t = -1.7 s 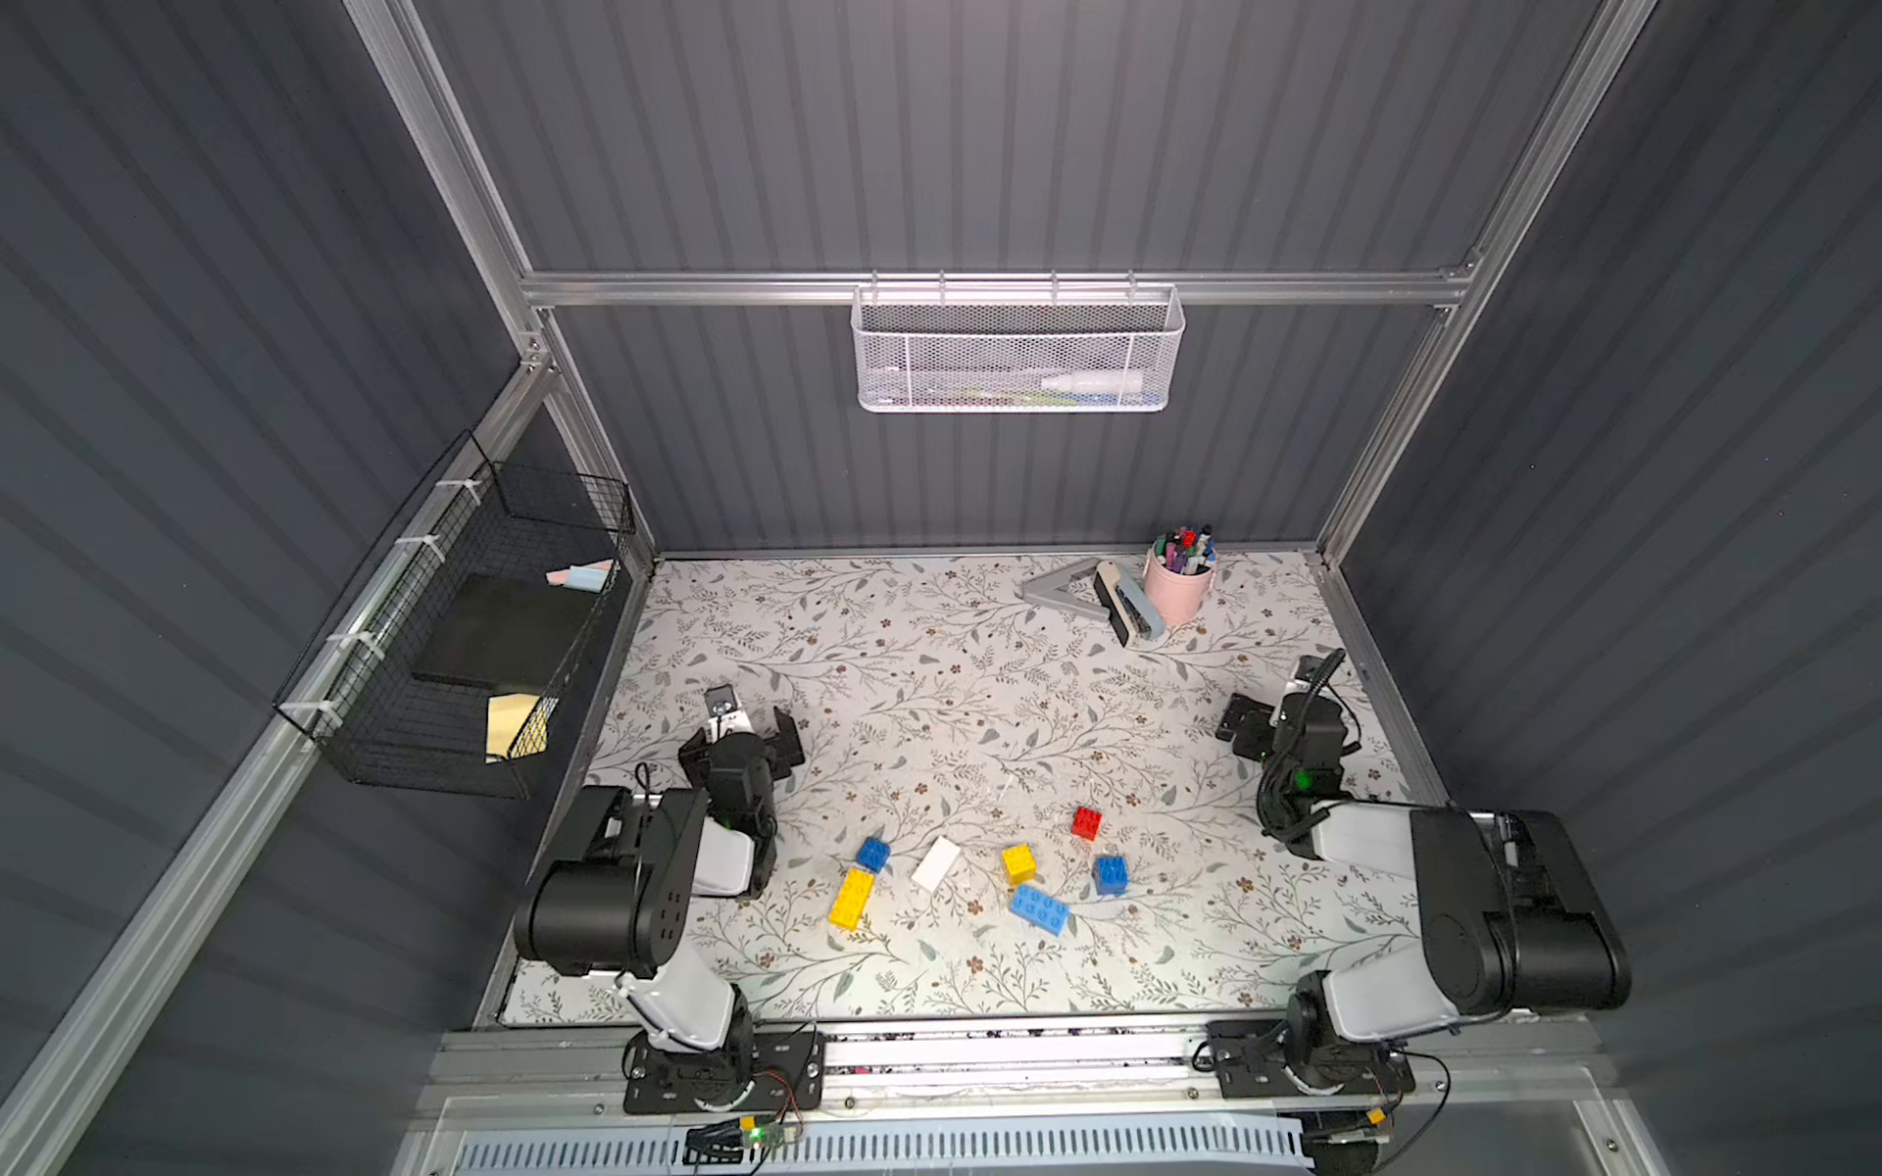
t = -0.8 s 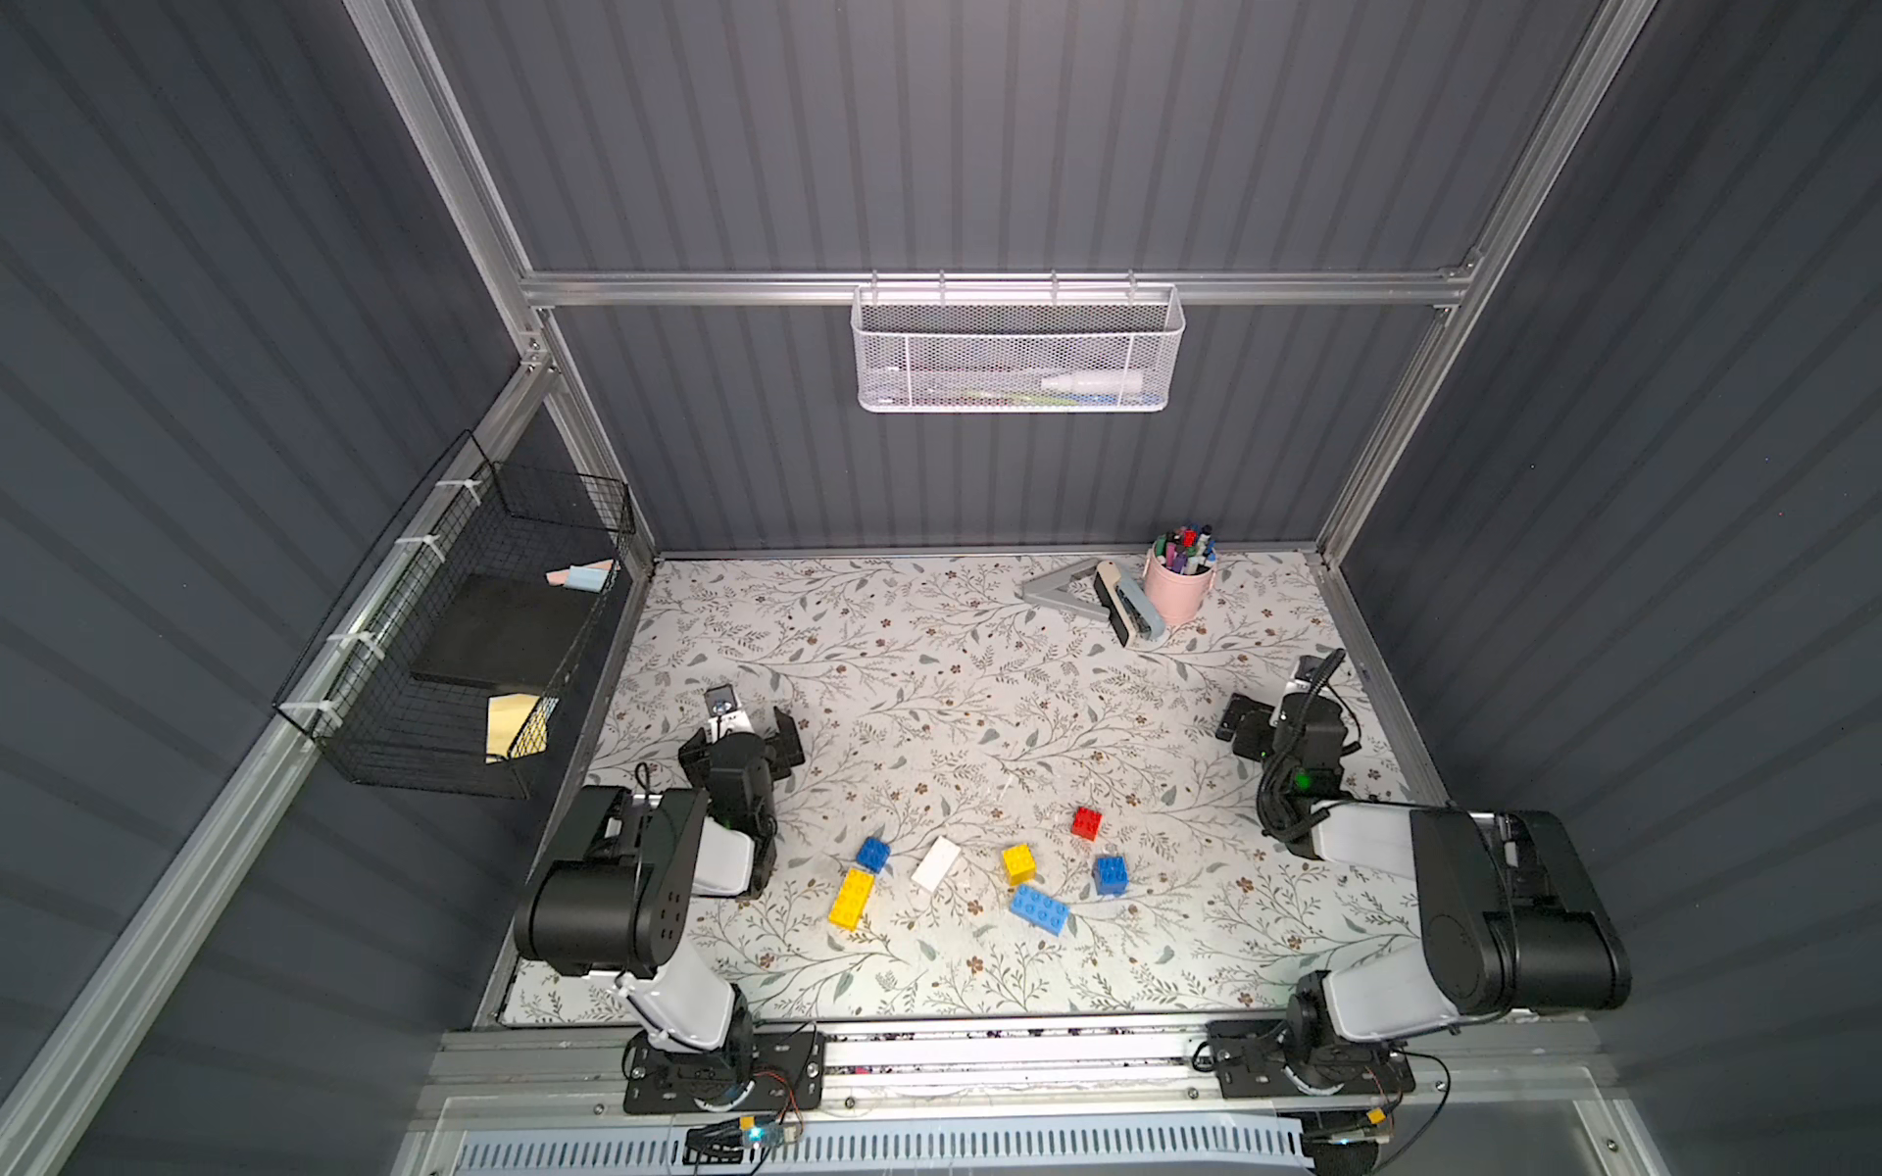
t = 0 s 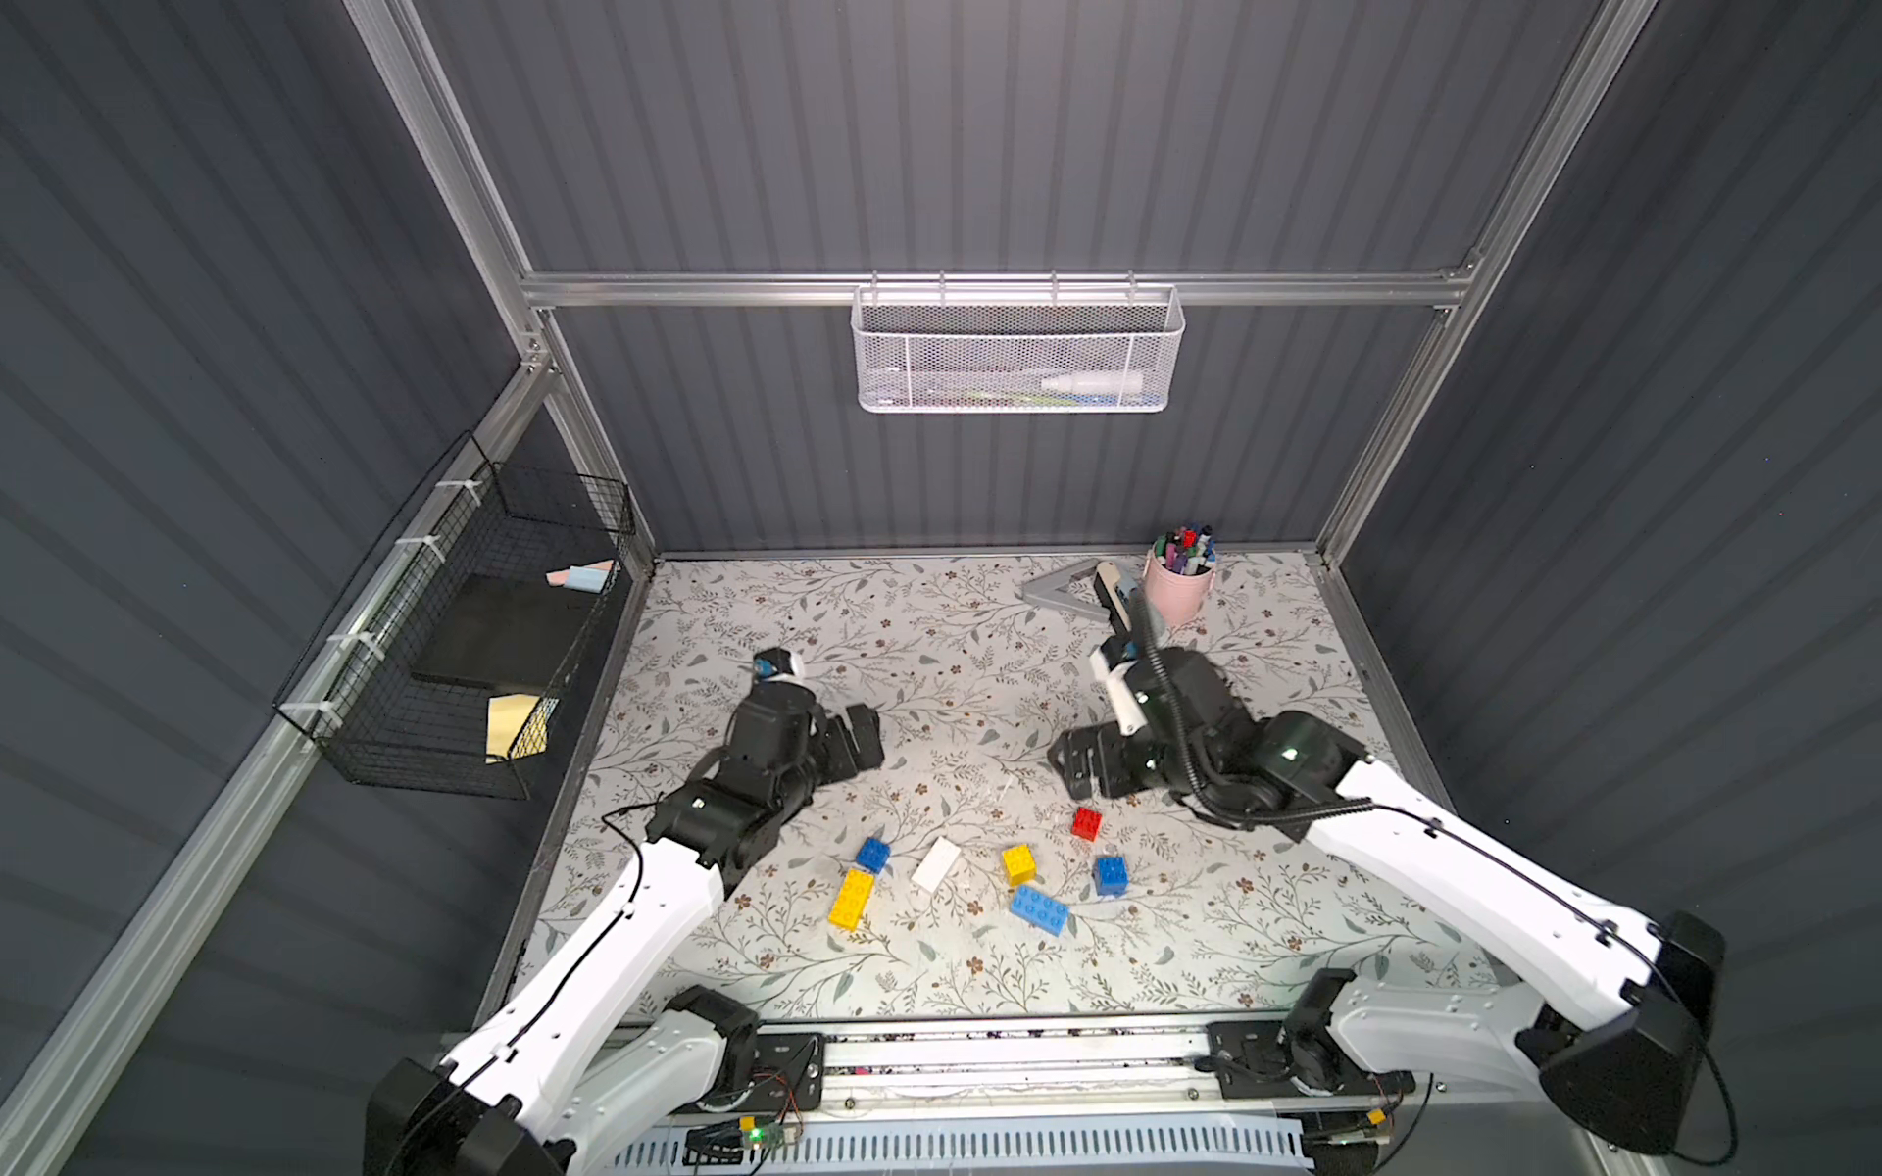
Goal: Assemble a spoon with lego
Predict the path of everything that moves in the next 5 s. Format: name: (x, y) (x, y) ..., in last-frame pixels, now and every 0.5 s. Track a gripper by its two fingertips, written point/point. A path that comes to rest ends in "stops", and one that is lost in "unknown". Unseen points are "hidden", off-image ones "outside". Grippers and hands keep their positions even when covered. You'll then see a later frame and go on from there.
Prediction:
small yellow brick: (1017, 861) hidden hidden (1020, 863) (1023, 864) hidden (1123, 866) stops
robot's left gripper: (804, 736)/(876, 716) (832, 836)/(906, 822) (836, 847)/(911, 837) (835, 846)/(910, 836) (833, 848)/(908, 839) (846, 850)/(921, 848) (854, 850)/(928, 849) stops
robot's right gripper: (1052, 754)/(1123, 738) (1003, 864)/(1063, 839) (1004, 878)/(1052, 860) (1004, 870)/(1038, 856) (1013, 863)/(1036, 854) (1120, 858)/(1146, 853) (1102, 863)/(1127, 857) (1103, 860)/(1128, 856) (1108, 864)/(1132, 860) stops

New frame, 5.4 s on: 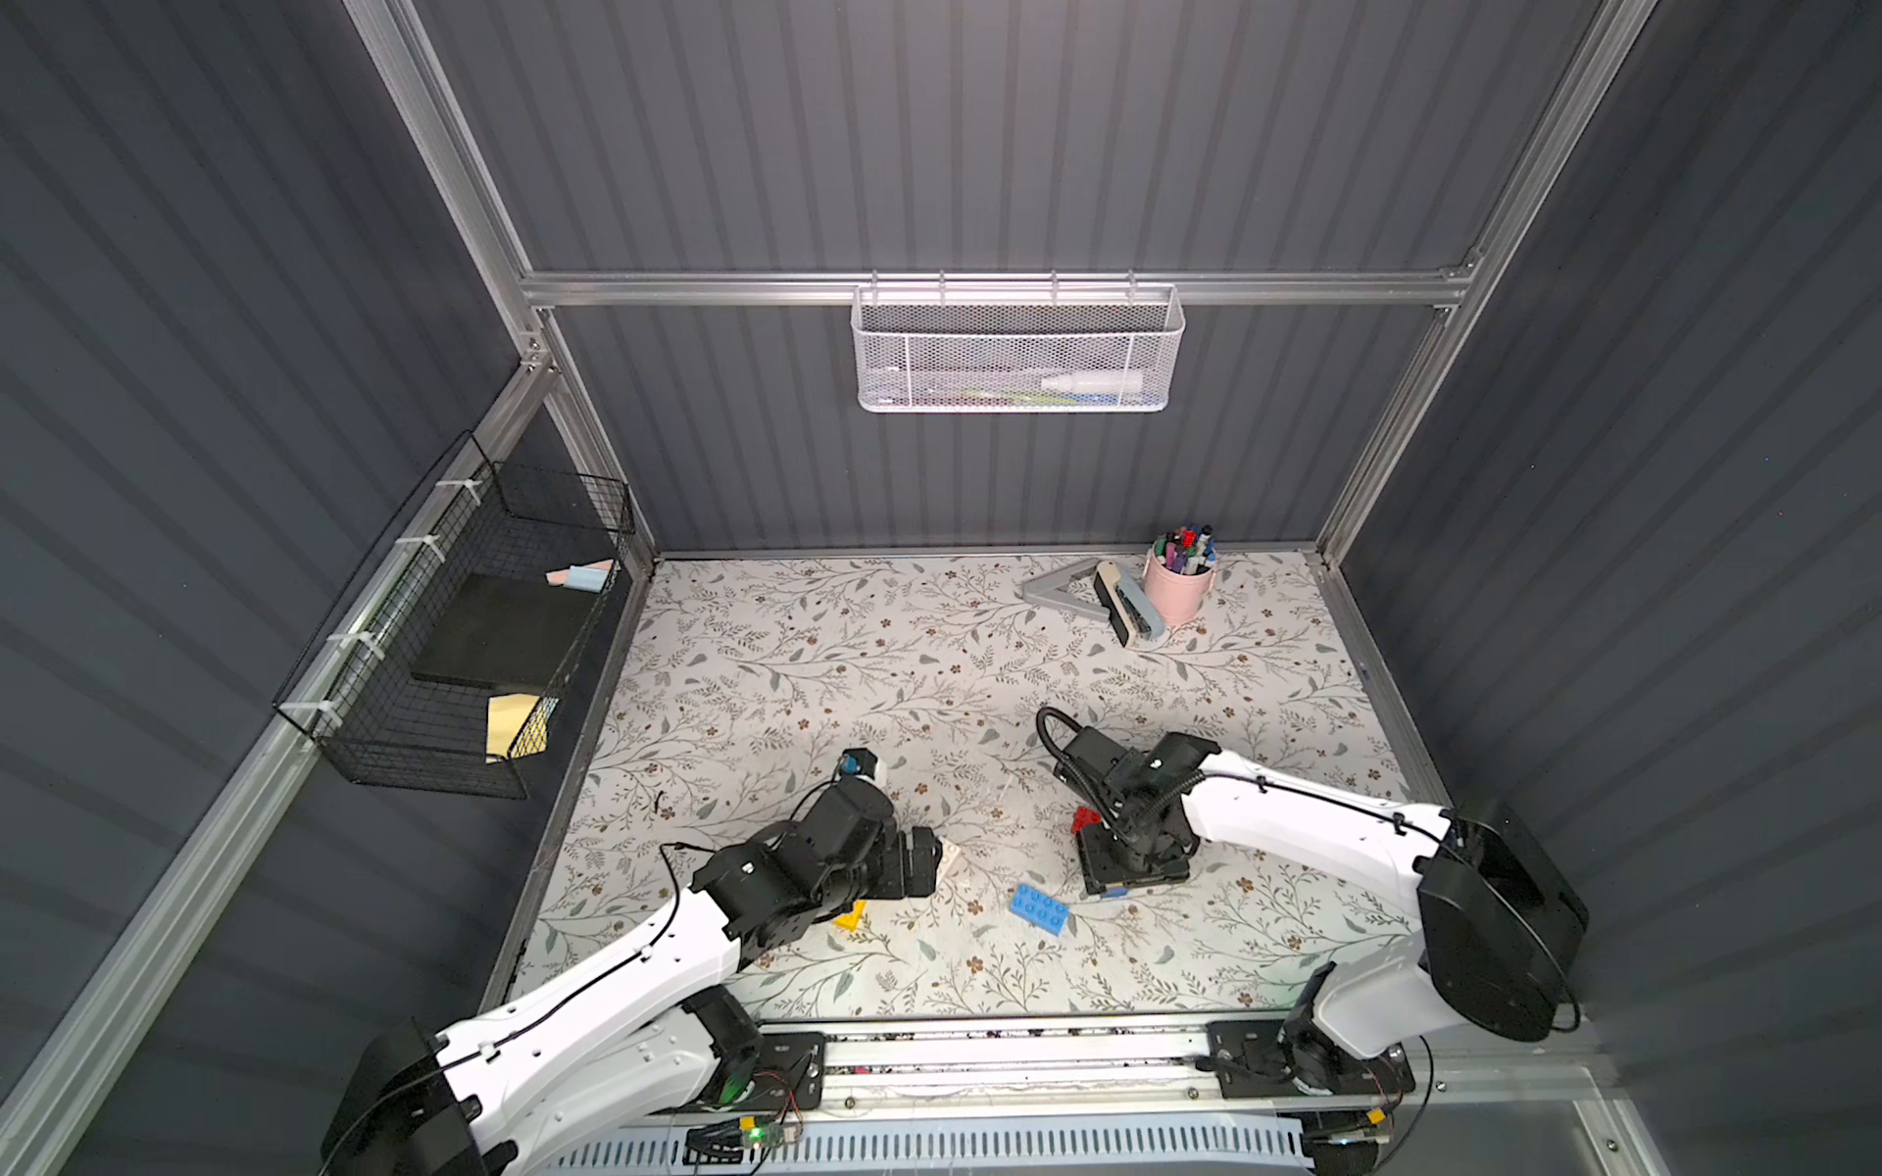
small yellow brick: (1115, 870) (1115, 870) hidden (1012, 790) stops
small blue brick: (1112, 879) (1100, 868) (1058, 826) (1009, 801) stops
robot's left gripper: (868, 851)/(941, 851) (858, 856)/(932, 852) (846, 848)/(922, 840) (846, 840)/(922, 832) (857, 843)/(933, 838) (881, 877)/(951, 859) (898, 909)/(961, 864) (916, 894)/(973, 841) stops
robot's right gripper: (1093, 883)/(1145, 876) (1101, 878)/(1137, 874) (1073, 844)/(1099, 841) (998, 799)/(1023, 796) (991, 806)/(1034, 800) (997, 778)/(1074, 771) (1068, 803)/(1146, 798) (1094, 828)/(1172, 822) (1108, 848)/(1185, 840) stops

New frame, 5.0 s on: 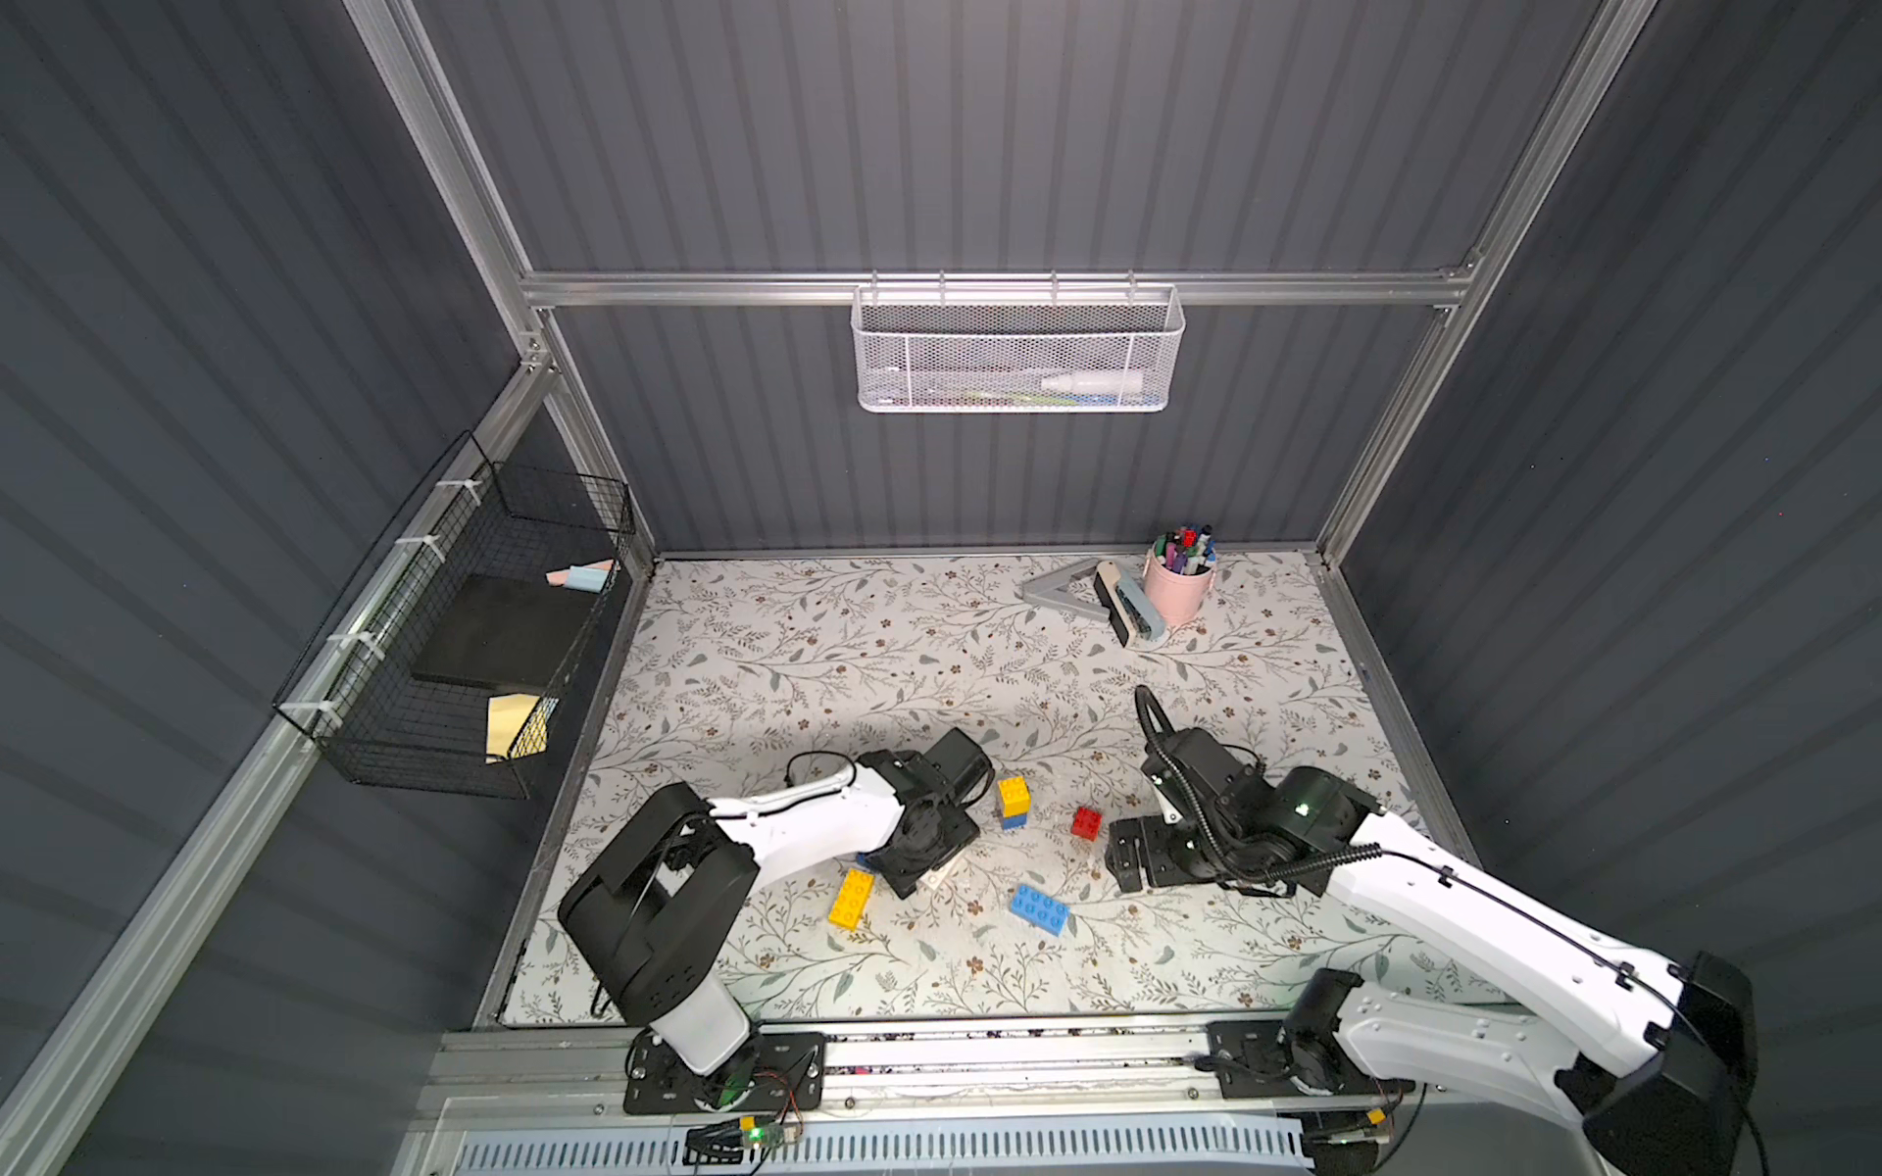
robot's left gripper: (913, 879)/(957, 842) (923, 863)/(981, 840) (922, 863)/(991, 842) (931, 866)/(991, 835) (929, 868)/(985, 847) (928, 866)/(979, 861) stops
robot's right gripper: (1109, 861)/(1186, 853) (1109, 866)/(1185, 858) (1109, 872)/(1184, 863) (1107, 873)/(1181, 864) (1107, 877)/(1181, 867) (1104, 881)/(1176, 871) (1099, 882)/(1170, 872) stops

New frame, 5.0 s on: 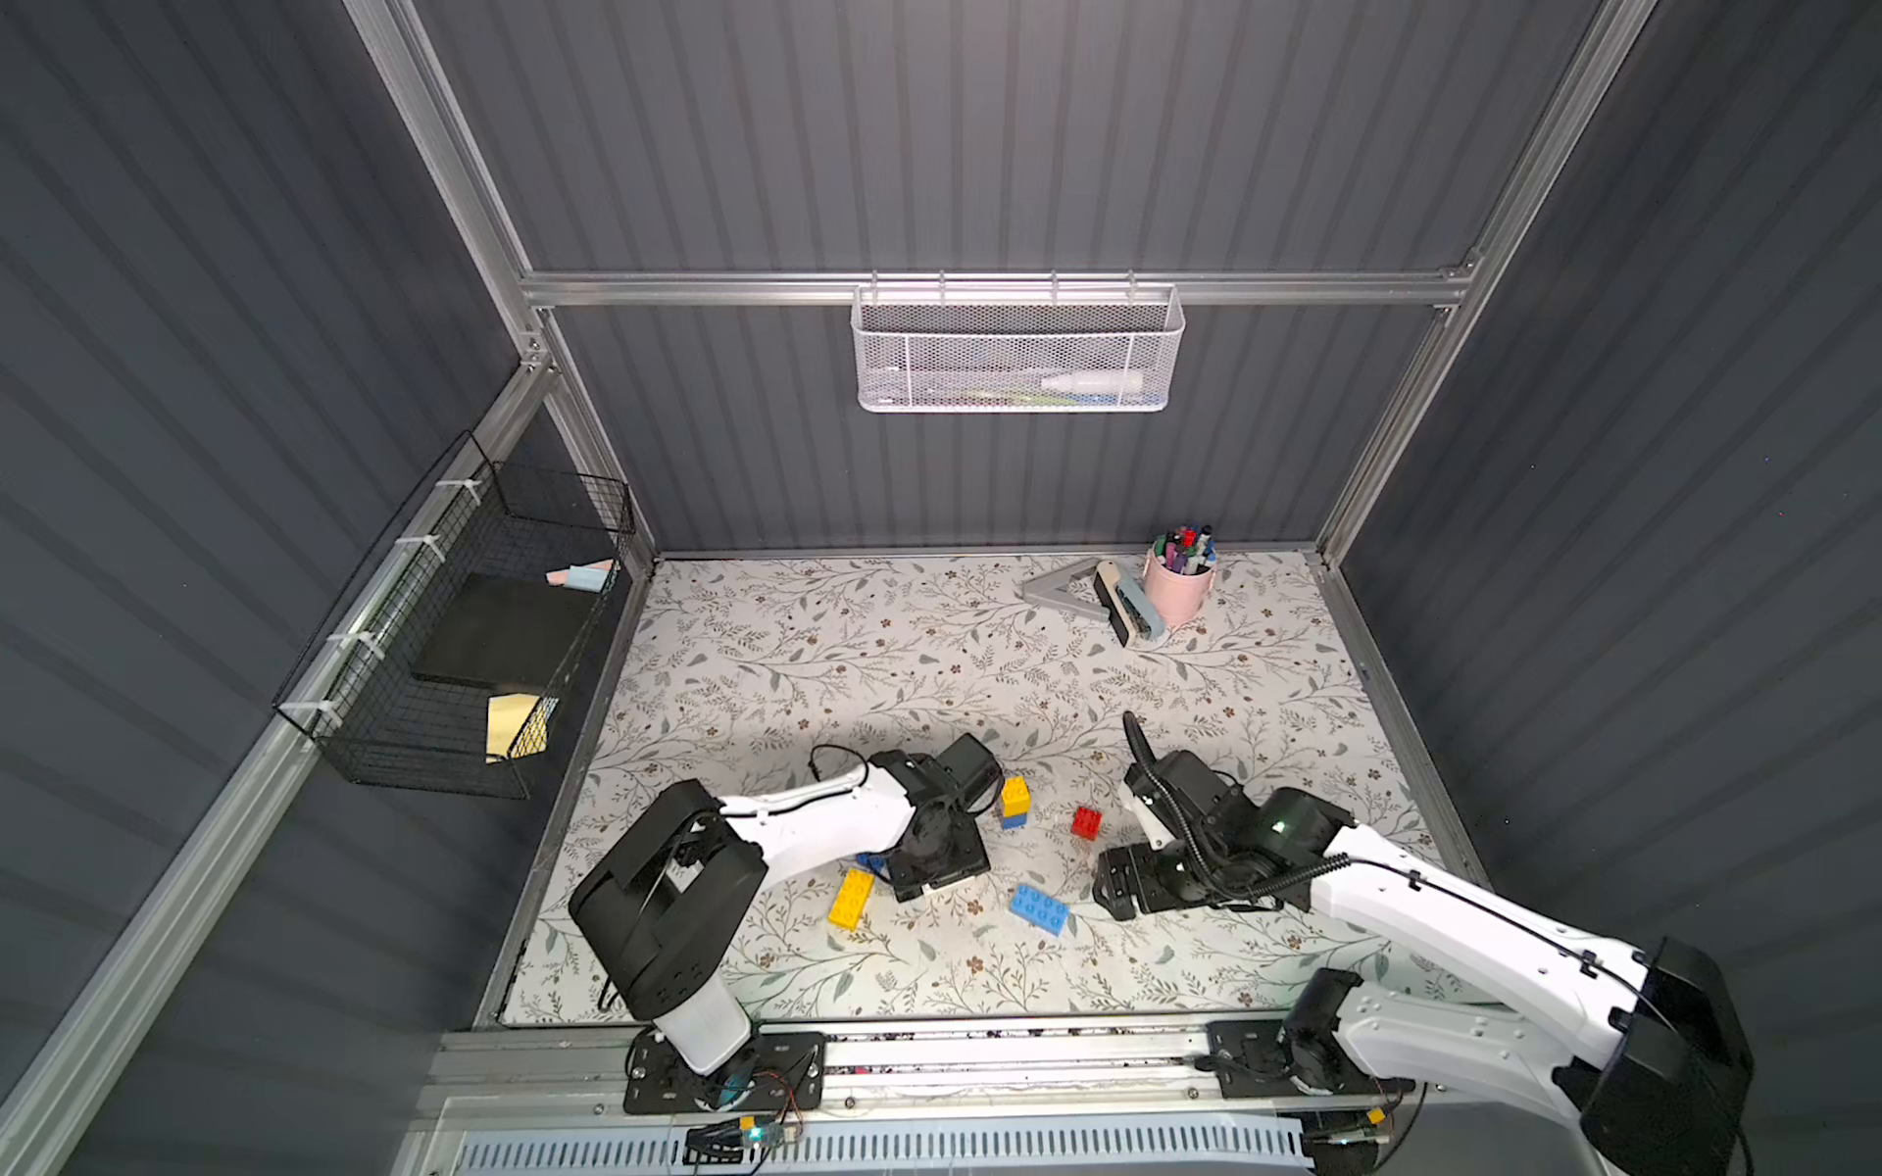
robot's left gripper: (925, 889)/(974, 871) (984, 755)/(1040, 749) (991, 778)/(1043, 773) stops

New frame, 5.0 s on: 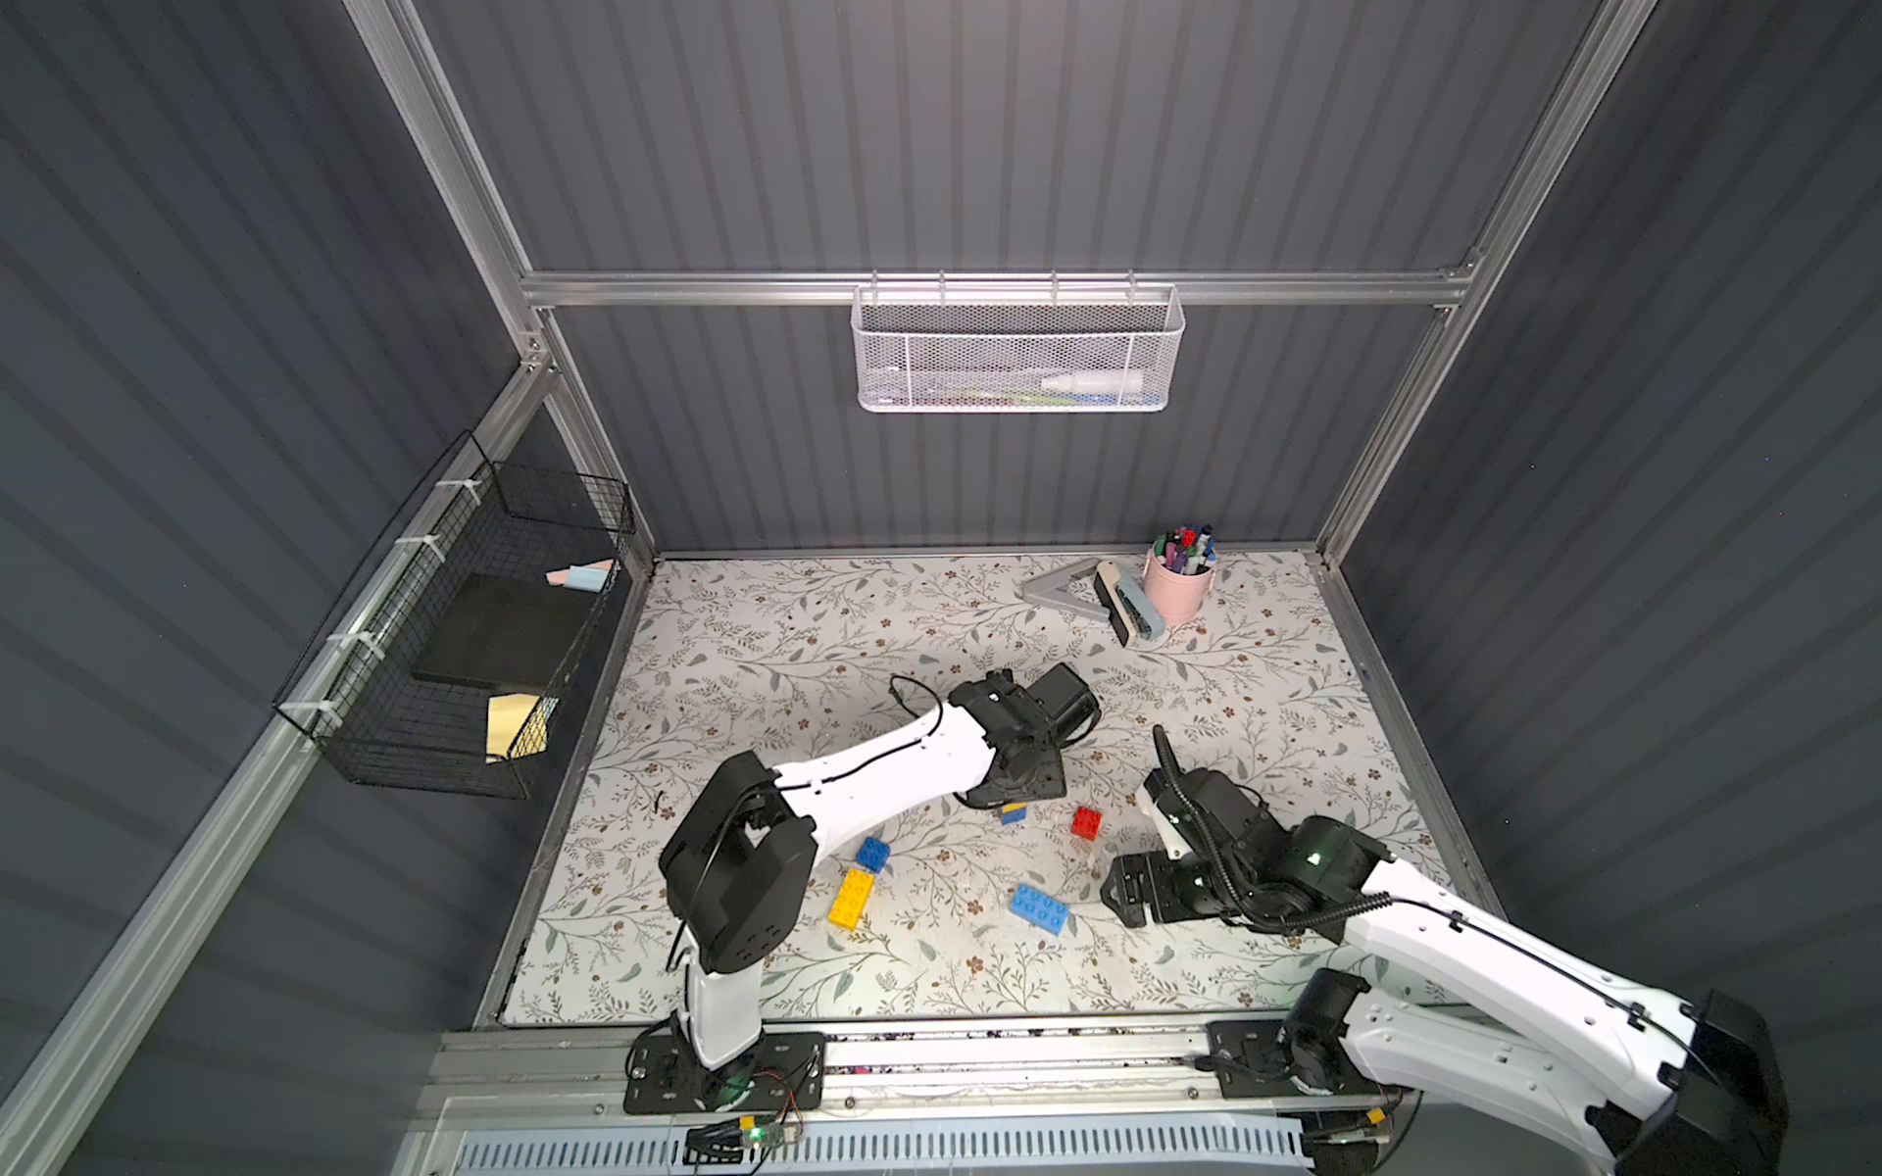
robot's right gripper: (1104, 895)/(1171, 888) (1093, 887)/(1156, 881) (1073, 828)/(1113, 835) (1058, 790)/(1060, 791) (1025, 786)/(1026, 787) (1024, 808)/(1026, 809) stops

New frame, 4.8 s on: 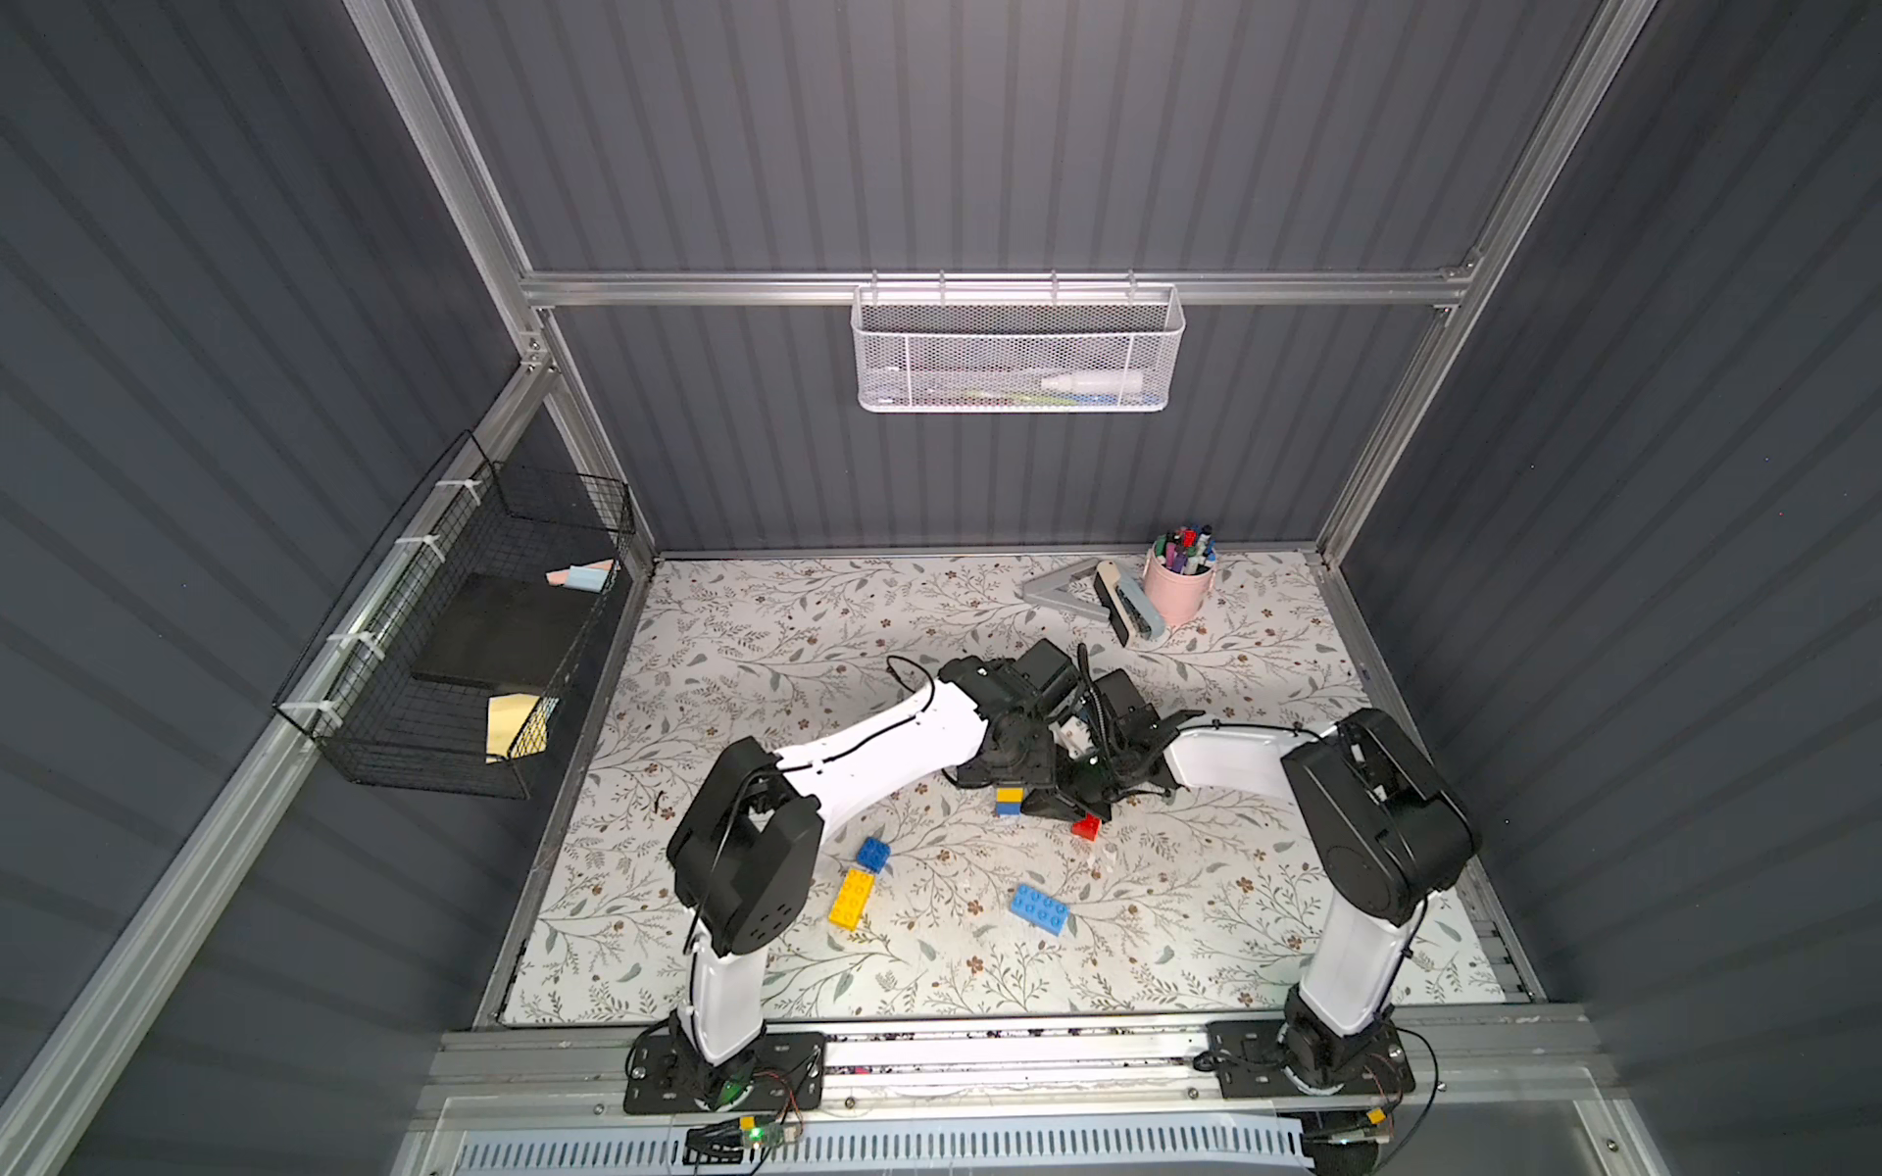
long light blue brick: (1038, 908) (1038, 908) (1038, 908) (1038, 908) (1038, 908) (1038, 908) (1038, 908) (1040, 908) hidden (1082, 776) (1065, 774)
robot's left gripper: (988, 779)/(1040, 778) (984, 781)/(1040, 781) (968, 786)/(1039, 787) (974, 749)/(1053, 745) (882, 769)/(965, 764) (864, 820)/(943, 815) (856, 844)/(933, 836) (860, 852)/(935, 843) (881, 853)/(950, 843) (951, 861)/(986, 855) (954, 821)/(989, 813)
robot's right gripper: (1021, 811)/(1022, 812) (1022, 814)/(1023, 814) (1027, 822)/(1028, 823) (1024, 792)/(1049, 804) (1067, 825)/(1120, 836) (1037, 918)/(1097, 900) (1023, 919)/(1070, 889) (1031, 921)/(1061, 899) (1039, 894)/(1060, 879) (1077, 788)/(1101, 780) (1059, 785)/(1081, 776)

